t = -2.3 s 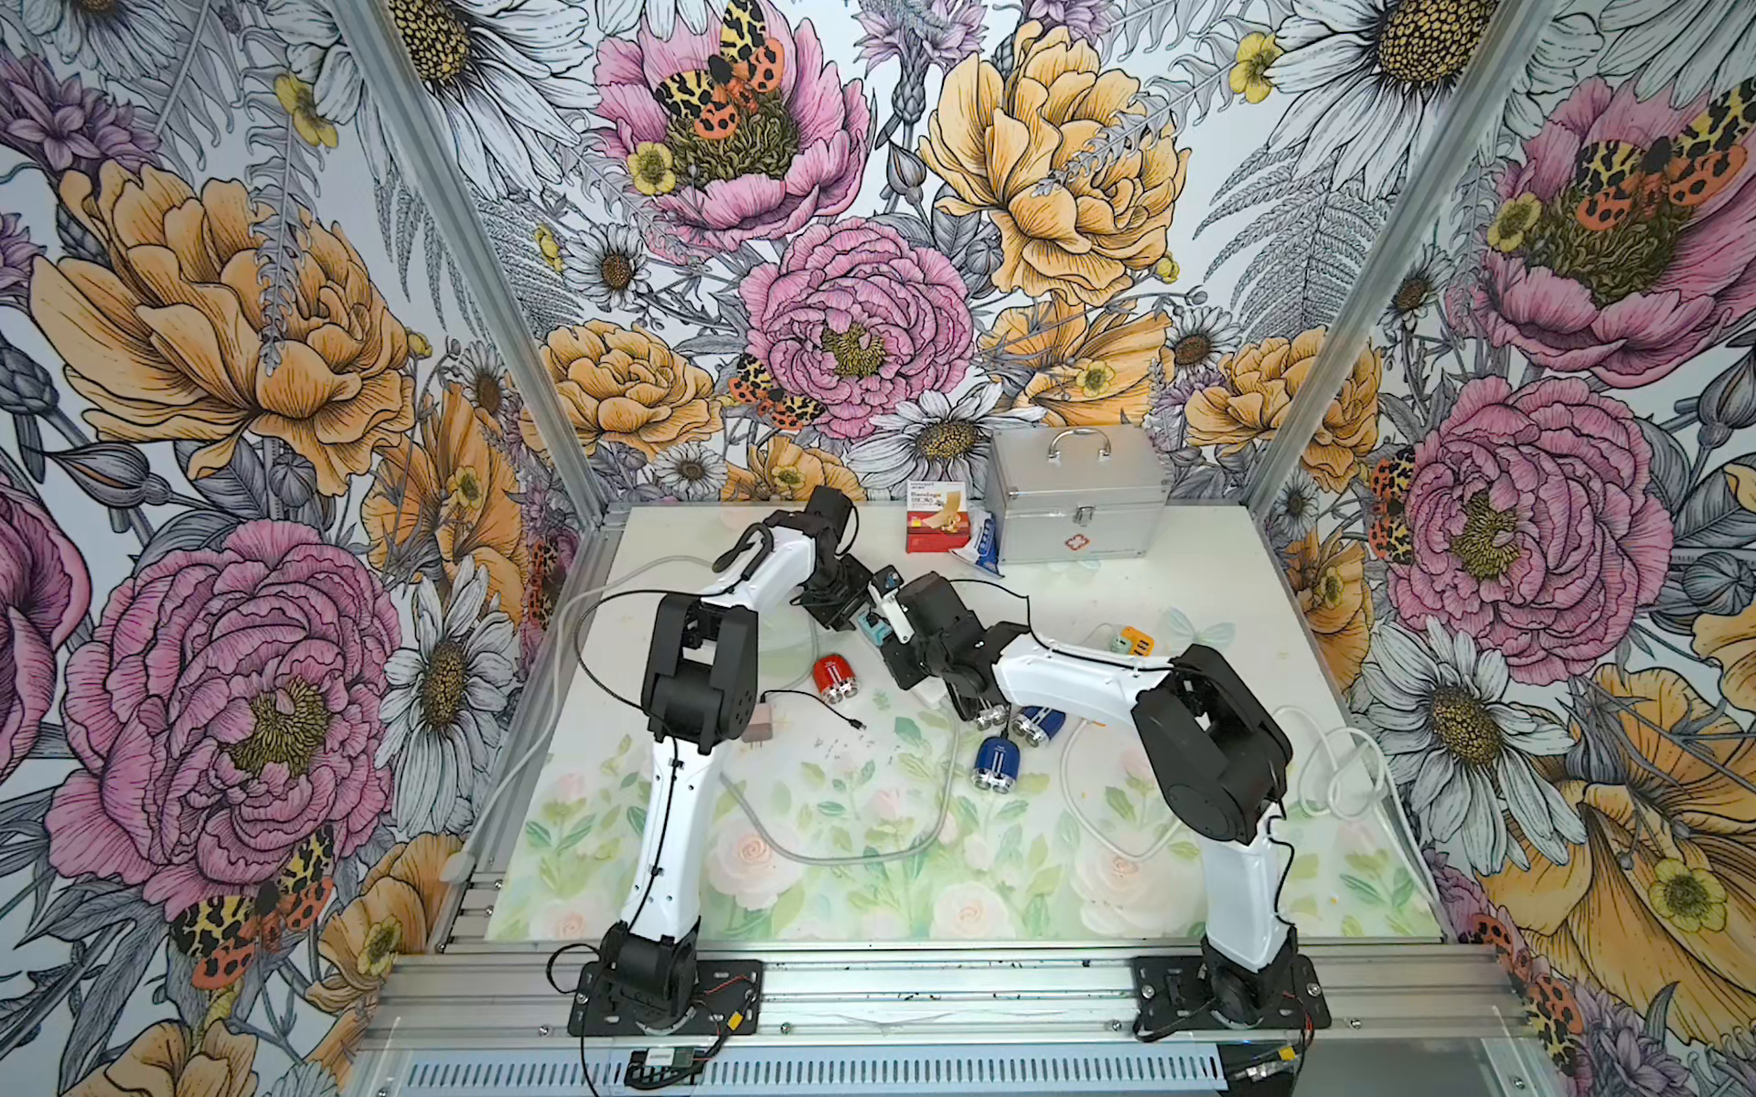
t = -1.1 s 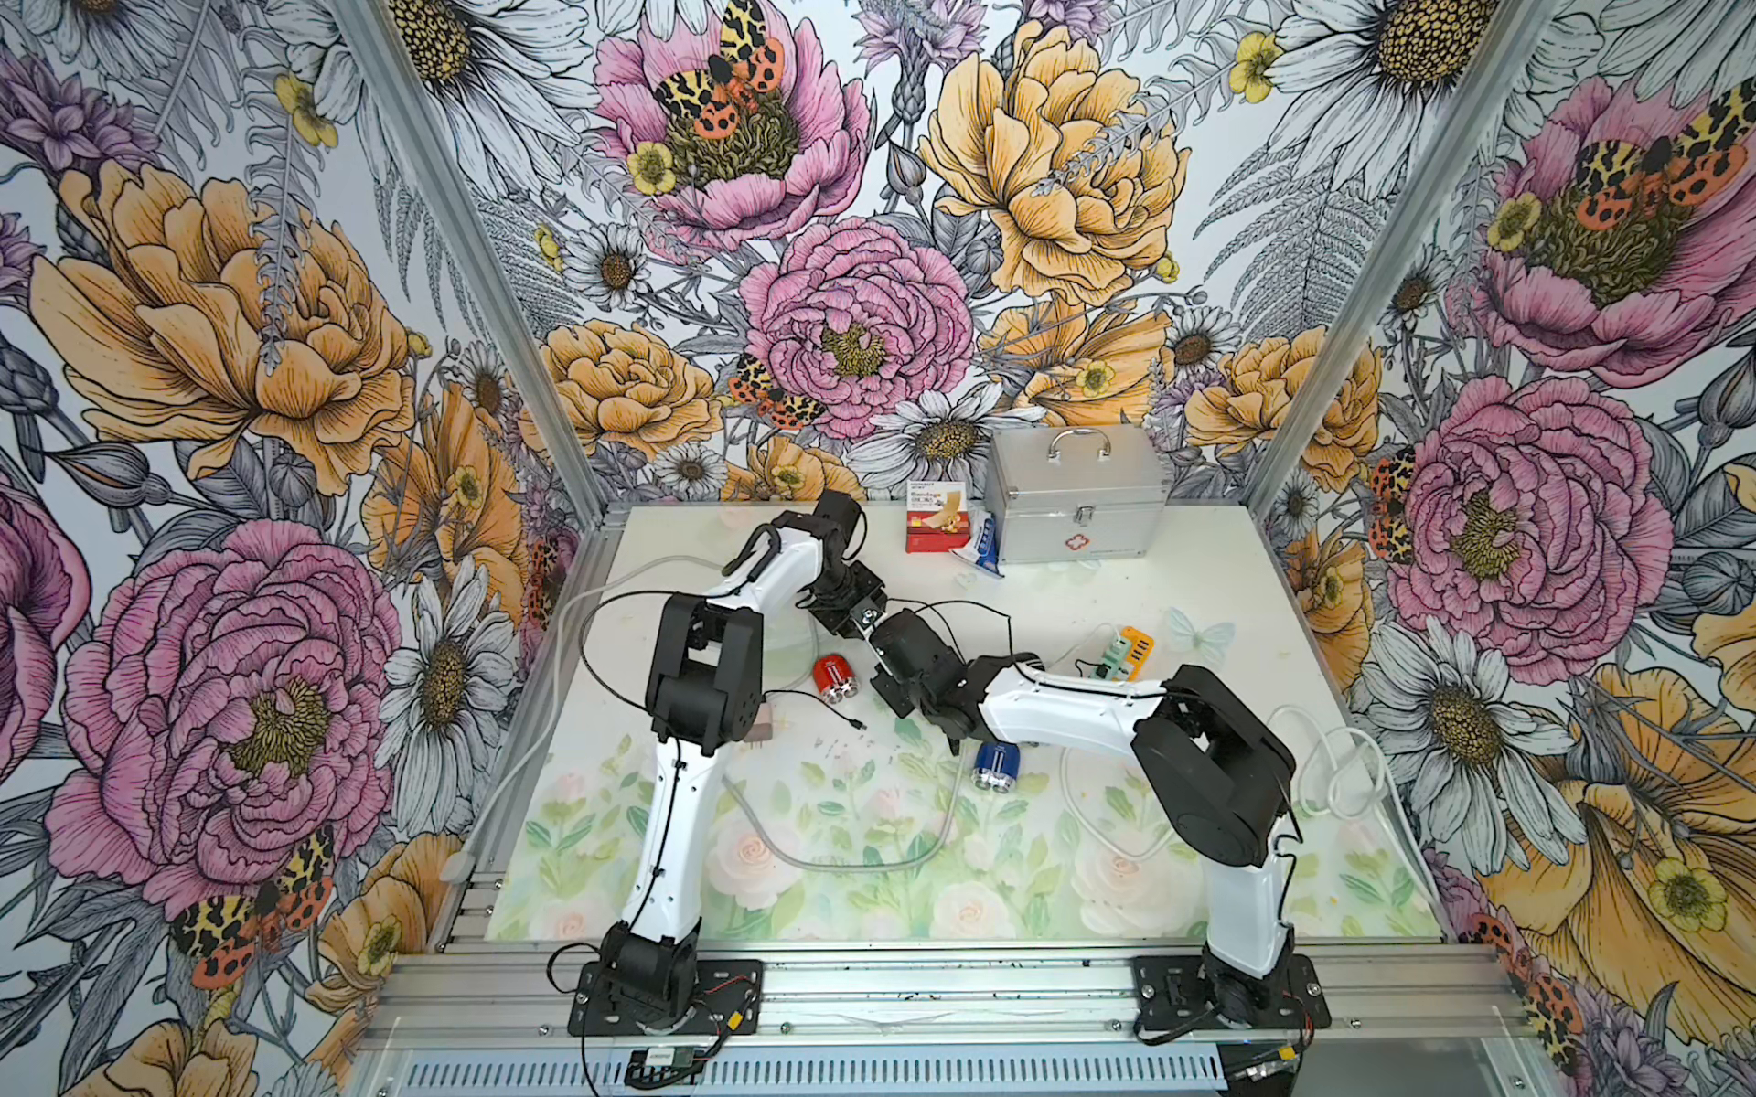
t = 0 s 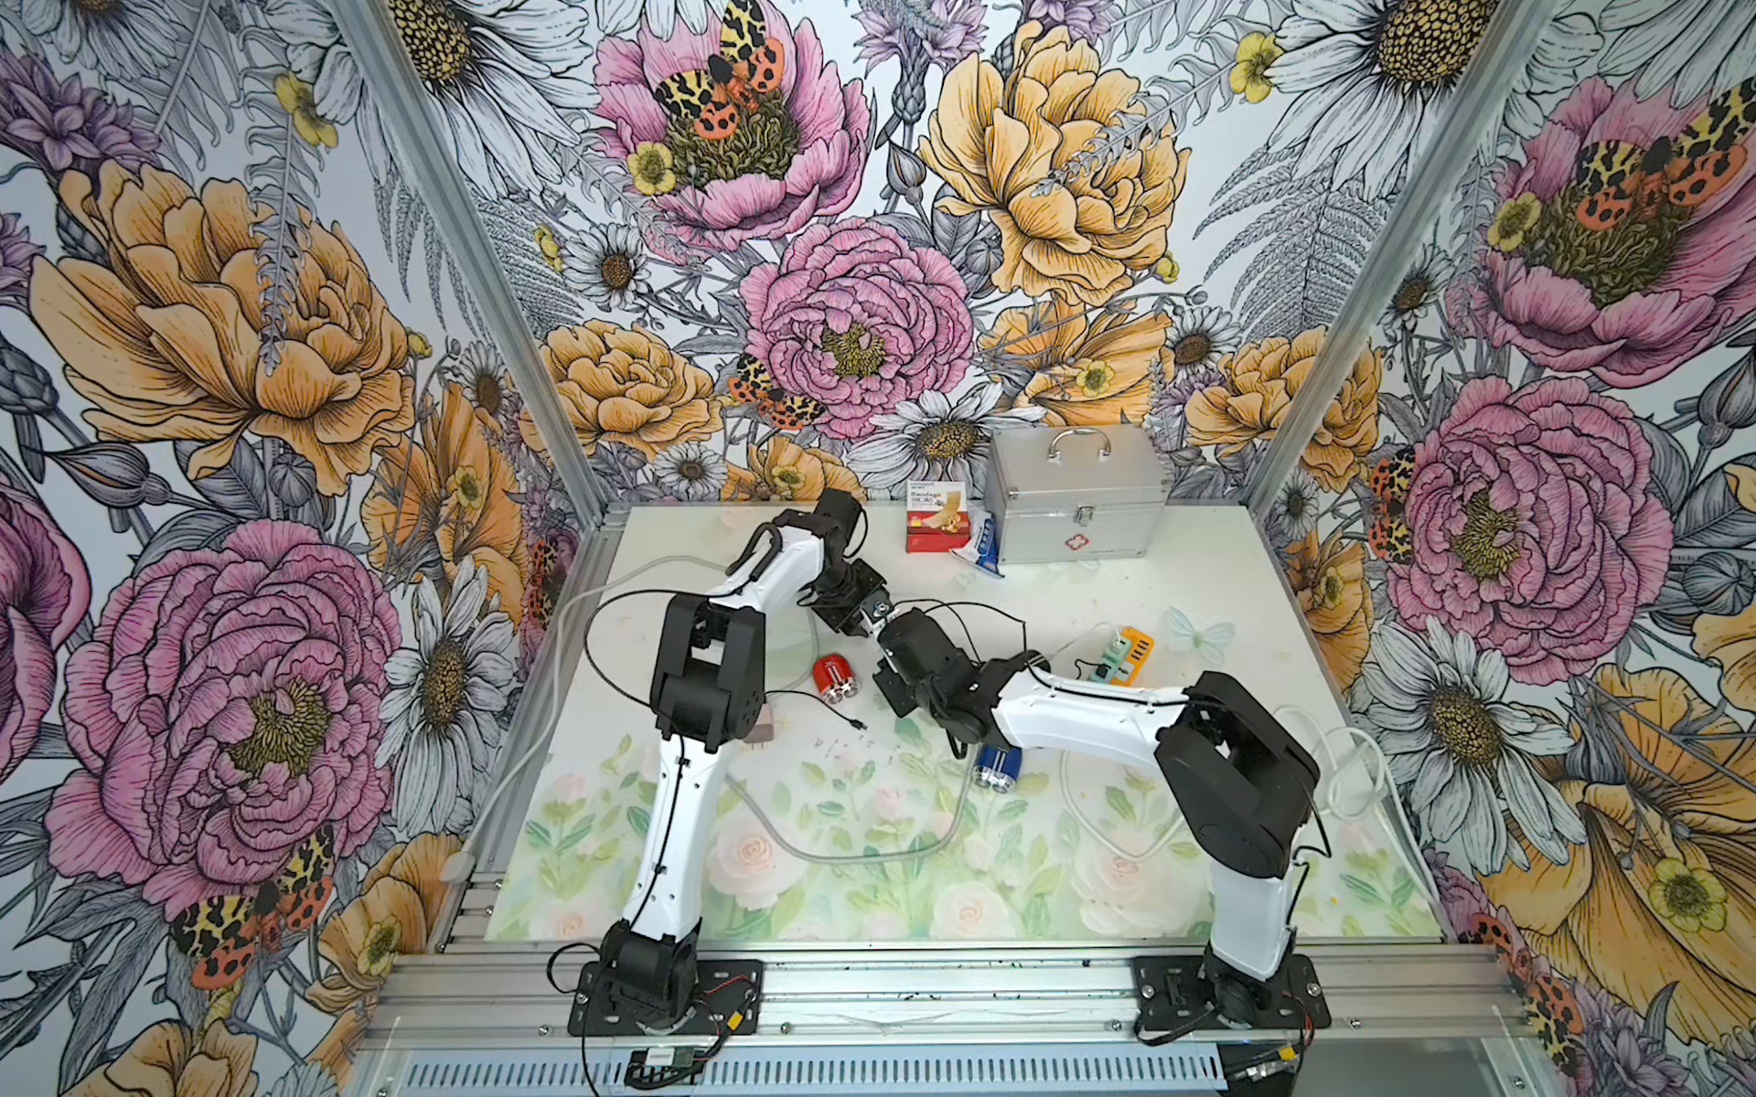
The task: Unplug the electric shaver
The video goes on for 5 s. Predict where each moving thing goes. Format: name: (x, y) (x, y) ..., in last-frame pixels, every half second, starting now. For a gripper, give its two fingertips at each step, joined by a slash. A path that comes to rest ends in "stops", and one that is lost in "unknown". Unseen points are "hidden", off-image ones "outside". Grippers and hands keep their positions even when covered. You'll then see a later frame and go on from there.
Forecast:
teal charger plug: hidden hidden (925, 647) (946, 632) (970, 621) (996, 609) (998, 566) (967, 564) (940, 596) (970, 660) (1025, 730)
black charging cable: hidden hidden (969, 664) (973, 657) (979, 654) (988, 653) (992, 649) (985, 649) (979, 658) (983, 670) (1007, 703)
left gripper: (851, 634)/(881, 612) (848, 631)/(878, 609) (848, 623)/(881, 601) (840, 626)/(876, 604) (829, 628)/(869, 605) (820, 628)/(864, 603) (817, 623)/(861, 598) (814, 617)/(861, 592) (811, 612)/(861, 588) (808, 614)/(861, 589) (830, 623)/(880, 605)
right gripper: (900, 705)/(878, 675) (914, 699)/(892, 666) (936, 675)/(916, 642) (959, 658)/(943, 621) (983, 644)/(969, 607) (1007, 631)/(993, 595) (1012, 592)/(998, 554) (983, 589)/(970, 551) (958, 621)/(942, 585) (987, 687)/(973, 649) (1038, 754)/(1029, 716)

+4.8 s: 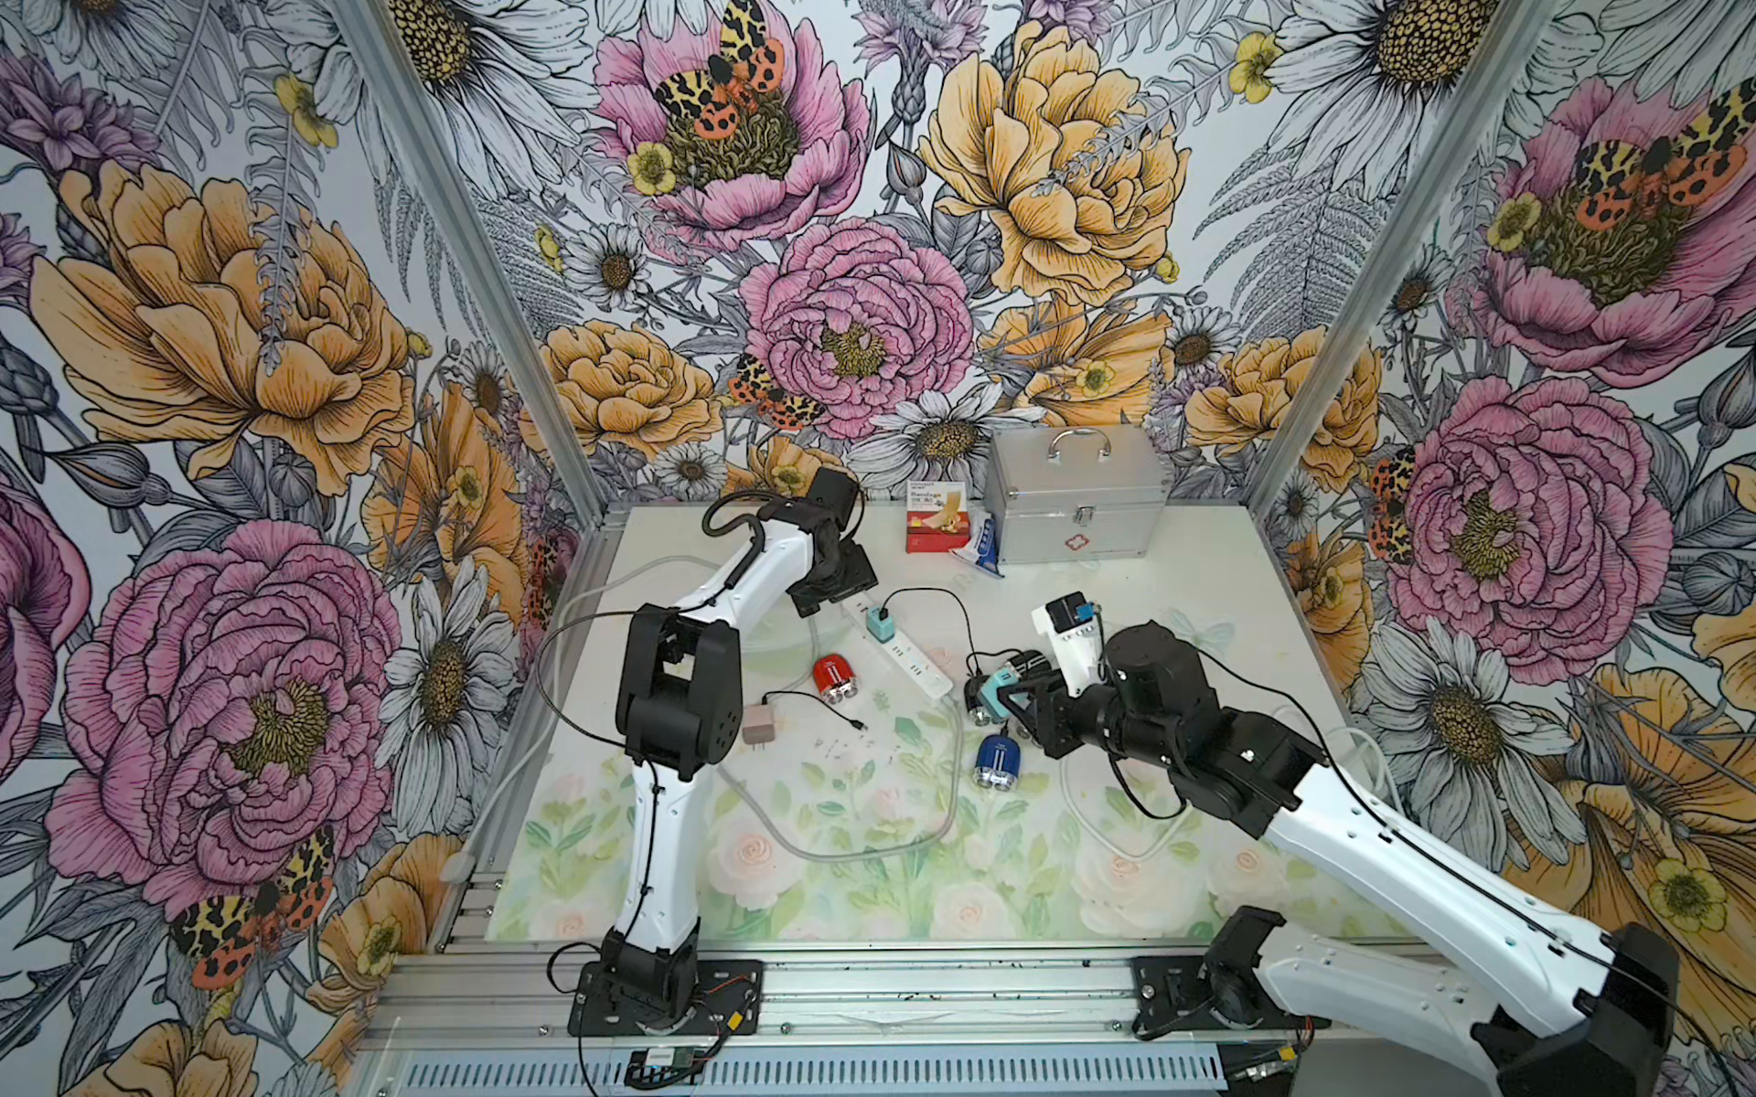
teal charger plug: (999, 691) (1054, 775) (1079, 820) (1071, 817) stops
blue electric shaver: (996, 762) (996, 762) (996, 762) (996, 762) (996, 762) hidden hidden hidden (963, 746) (971, 724) (978, 712)
black charging cable: (991, 683) (1026, 726) (1048, 749) (1048, 749) (1053, 754) (1057, 754) (1057, 754) (1048, 754) stops
left gripper: (807, 614)/(861, 590) (857, 634)/(901, 622) (888, 664)/(924, 663) (943, 746)/(971, 736) (977, 775)/(1010, 764) (983, 778)/(1016, 776) (981, 784)/(1013, 783) (965, 802)/(993, 780) (952, 784)/(980, 751) (955, 758)/(981, 716) (962, 745)/(984, 704)
right gripper: (1015, 719)/(1001, 680) (1064, 796)/(1061, 757) (1082, 836)/(1085, 798) (1073, 811)/(1073, 778) (1080, 789)/(1078, 756) (1086, 779)/(1083, 746) (1082, 771)/(1079, 739) (1055, 760)/(1050, 731) (1016, 721)/(1010, 699) (994, 695)/(991, 678) (992, 693)/(990, 677)

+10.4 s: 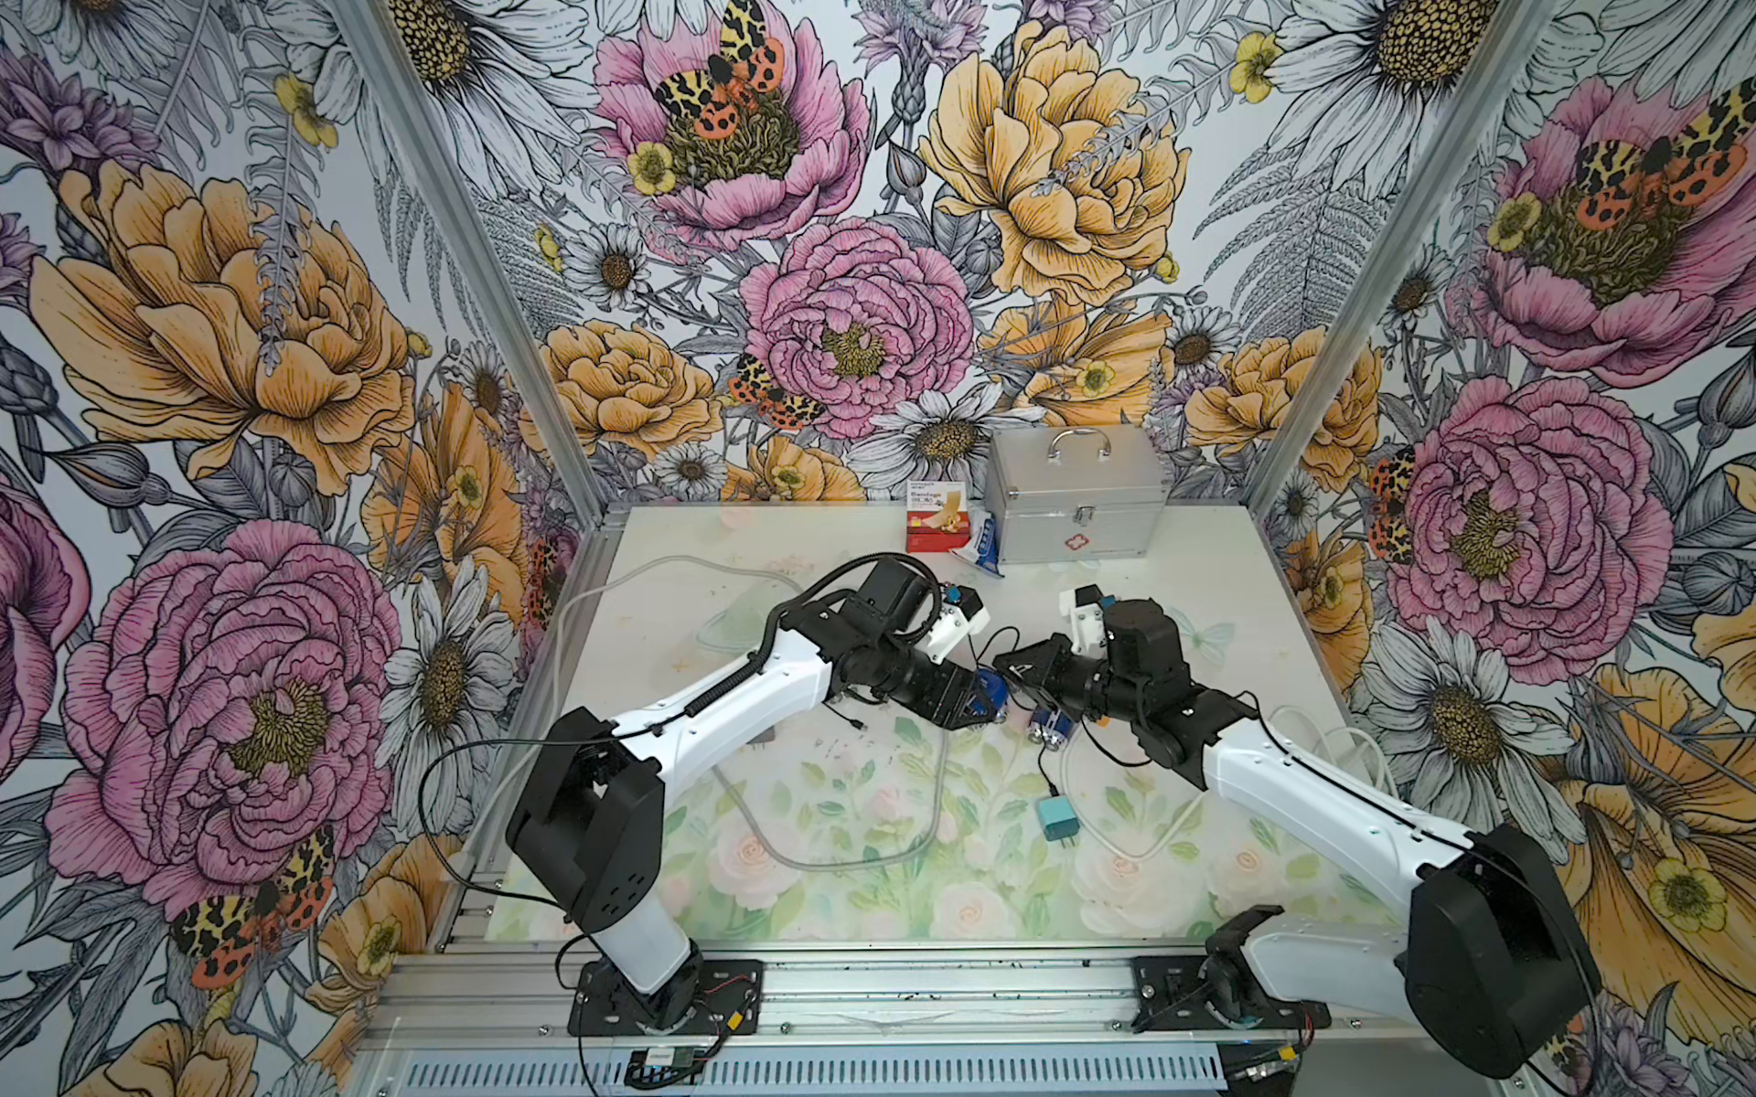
blue electric shaver: (985, 694) hidden hidden hidden hidden hidden hidden (864, 661) (864, 661) hidden hidden
black charging cable: (1040, 746) (1035, 741) (1027, 742) (1010, 761) (1009, 768) (1008, 768) (1005, 768) (1001, 768) (992, 758) (889, 735) (776, 731)
left gripper: (969, 724)/(991, 680) (920, 715)/(939, 680) (876, 700)/(895, 675) (855, 672)/(887, 655) (853, 684)/(889, 667) (853, 687)/(891, 671) (847, 690)/(885, 672) (819, 693)/(854, 674) (787, 689)/(820, 668) (741, 654)/(768, 632) (701, 625)/(724, 602)
right gripper: (999, 672)/(996, 655) (997, 683)/(994, 666) (998, 702)/(995, 685) (1011, 744)/(1009, 720) (1031, 743)/(1028, 709) (1041, 769)/(1036, 732) (1045, 804)/(1037, 767) (1042, 823)/(1034, 789) (1022, 801)/(1015, 768) (915, 758)/(901, 730) (805, 753)/(785, 728)

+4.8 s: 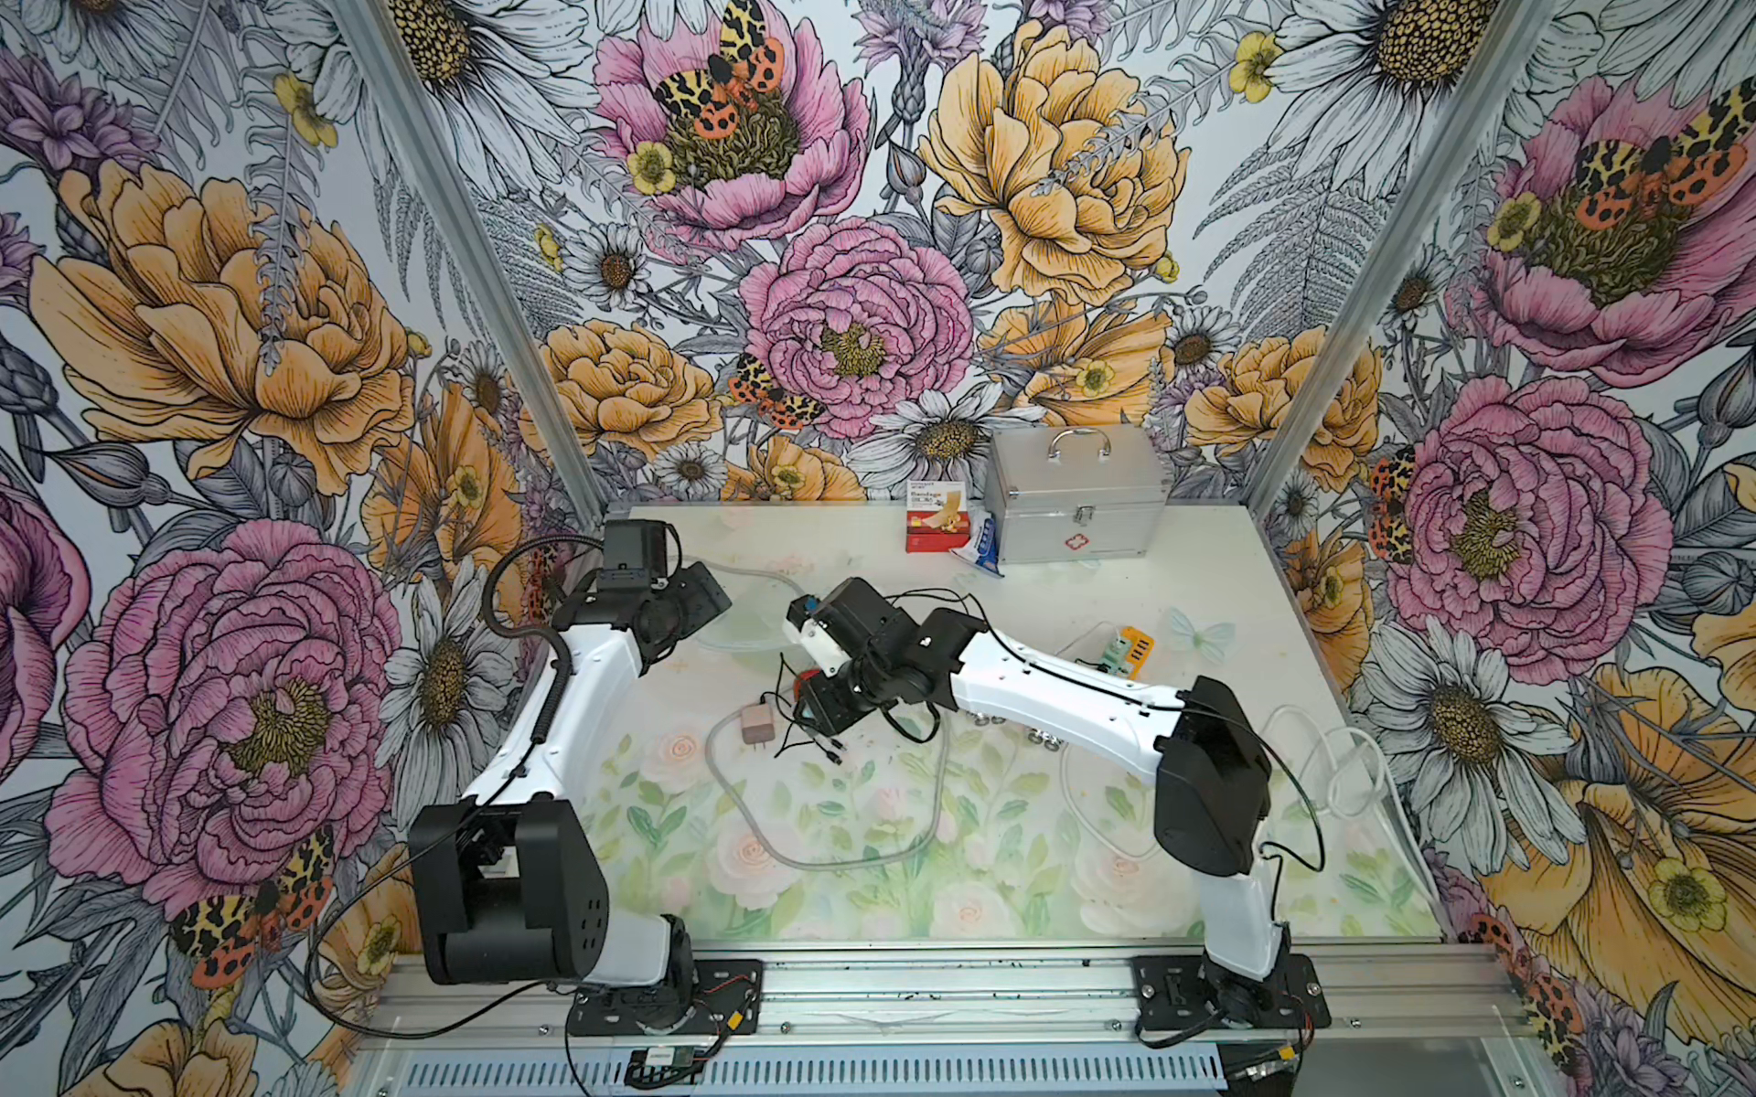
black charging cable: (790, 719) (755, 749) stops
left gripper: (705, 623)/(727, 601) (694, 628)/(719, 603) (702, 628)/(727, 603) (730, 576)/(755, 554) (815, 573)/(842, 548) (798, 597)/(841, 555) (804, 598)/(847, 555) (810, 606)/(854, 562) (813, 610)/(857, 566) (820, 621)/(863, 583) (829, 636)/(870, 606)
right gripper: (820, 732)/(801, 708) (782, 784)/(760, 760) (777, 795)/(749, 765) (818, 760)/(787, 727) (947, 688)/(925, 655) (913, 646)/(895, 614) (899, 638)/(881, 609) (896, 637)/(877, 609) (893, 639)/(874, 609) stops

